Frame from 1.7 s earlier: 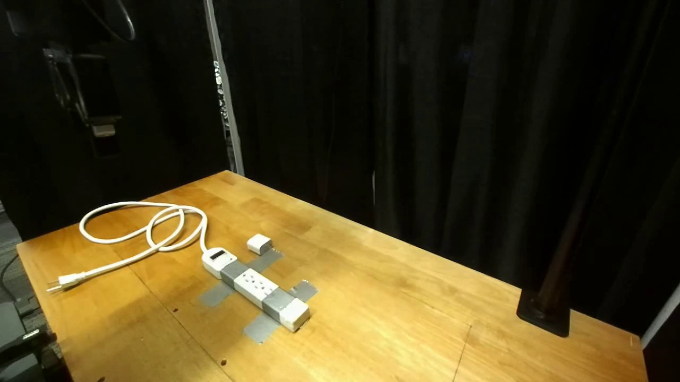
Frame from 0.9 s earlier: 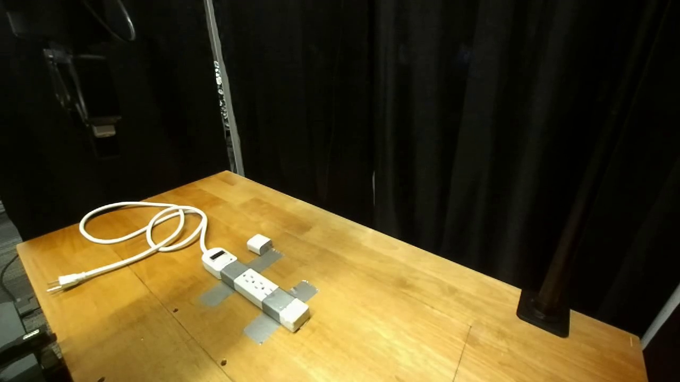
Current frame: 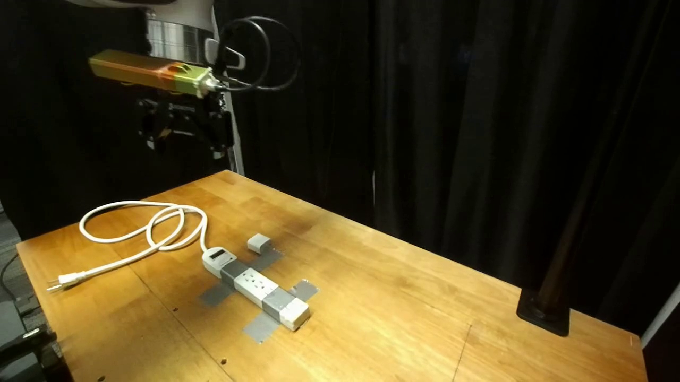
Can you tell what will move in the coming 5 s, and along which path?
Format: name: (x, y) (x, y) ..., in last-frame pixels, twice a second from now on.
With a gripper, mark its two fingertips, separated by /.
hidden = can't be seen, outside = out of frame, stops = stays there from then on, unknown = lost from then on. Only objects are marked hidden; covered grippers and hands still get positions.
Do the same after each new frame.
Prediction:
gripper: (215, 172)/(166, 165) (252, 206)/(206, 204) (252, 221)/(209, 221) (248, 207)/(208, 208) (260, 201)/(222, 201) (277, 206)/(243, 214) (279, 212)/(250, 230) (281, 240)/(254, 260) (280, 243)/(253, 260) (275, 245)/(245, 250) (278, 237)/(249, 238)

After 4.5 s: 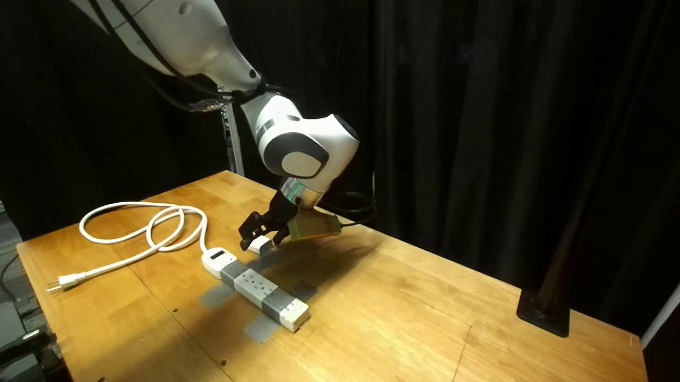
gripper: (274, 245)/(244, 249) (279, 236)/(250, 237) (298, 232)/(270, 239) (295, 238)/(267, 248) (291, 242)/(263, 253) (283, 242)/(255, 255) (273, 236)/(244, 250) (270, 236)/(241, 251) (266, 239)/(245, 251) (265, 239)/(248, 250) (276, 235)/(248, 253)

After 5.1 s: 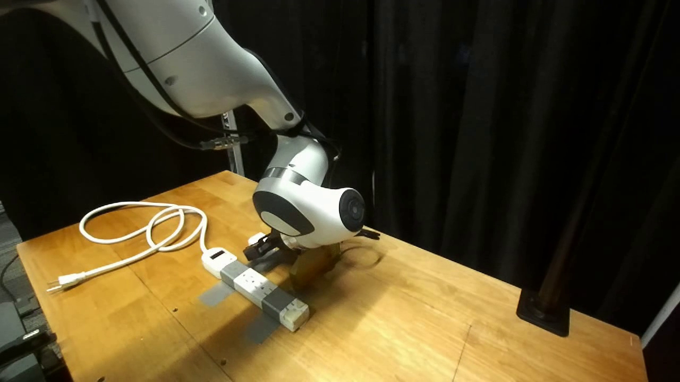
white power adapter: (260, 243) (263, 242) (268, 236) (269, 236) (282, 228) (298, 218) (314, 211) (331, 220) (320, 253) (286, 274) (268, 233)
gripper: (276, 235)/(249, 253) (283, 235)/(256, 253) (279, 239)/(264, 248) (280, 239)/(266, 248) (288, 235)/(274, 244) (301, 218)/(288, 228) (325, 207)/(314, 219) (343, 211)/(332, 227) (332, 246)/(319, 265) (297, 273)/(279, 292) (277, 228)/(259, 243)

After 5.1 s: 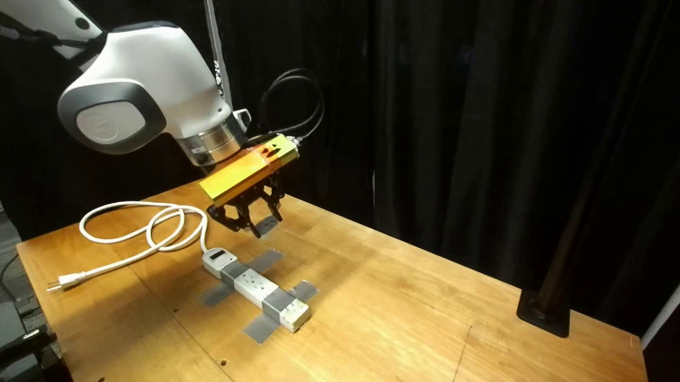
white power adapter: (267, 225) (274, 191) (271, 210) (245, 233) (228, 241) (236, 242) (261, 245) (281, 253) (278, 258) (271, 264) (264, 270)
gripper: (278, 220)/(259, 234) (287, 182)/(267, 194) (284, 198)/(259, 208) (262, 219)/(232, 225) (246, 233)/(219, 235) (254, 234)/(231, 239) (277, 235)/(259, 245) (296, 242)/(279, 254) (294, 250)/(276, 263) (284, 259)/(267, 272) (276, 258)/(260, 272)

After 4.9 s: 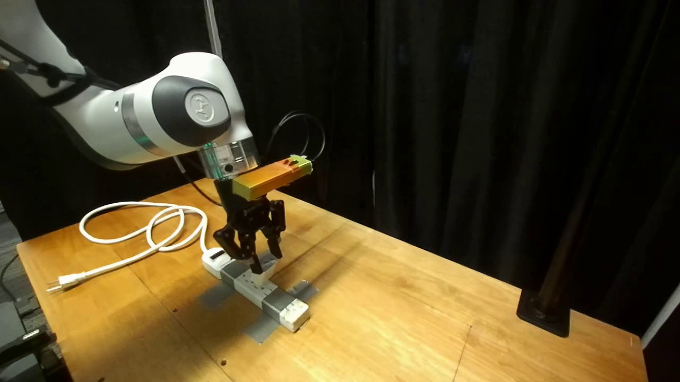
white power adapter: (265, 270) (262, 271) (262, 272) (262, 272) (262, 273) (259, 273) (257, 272) (258, 272) (259, 273) (260, 275) (242, 274)
gripper: (277, 258)/(260, 272) (274, 260)/(258, 274) (275, 260)/(258, 274) (276, 261)/(258, 275) (275, 263)/(258, 277) (271, 266)/(253, 280) (270, 265)/(253, 280) (271, 253)/(255, 268) (277, 239)/(262, 255) (278, 254)/(260, 271) (253, 264)/(232, 280)

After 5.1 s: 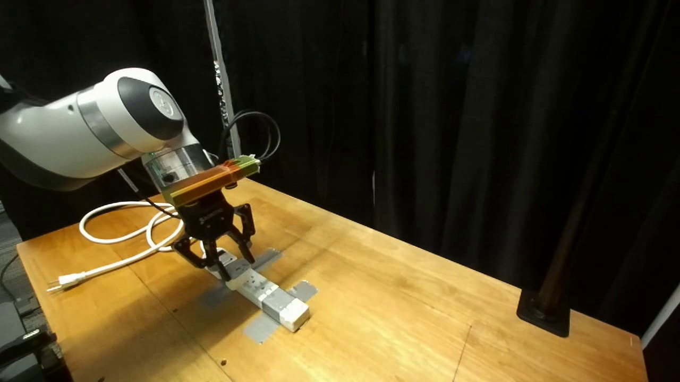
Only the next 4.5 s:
white power adapter: (239, 274) (241, 233) (245, 225) (245, 227) (244, 237) (243, 244) (243, 251) (250, 256) (256, 259) (260, 265)
gripper: (251, 262)/(230, 277) (253, 221)/(234, 235) (257, 215)/(236, 229) (256, 216)/(236, 231) (256, 222)/(235, 238) (254, 224)/(236, 241) (255, 235)/(239, 251) (260, 239)/(246, 255) (265, 241)/(252, 256) (271, 249)/(256, 265)

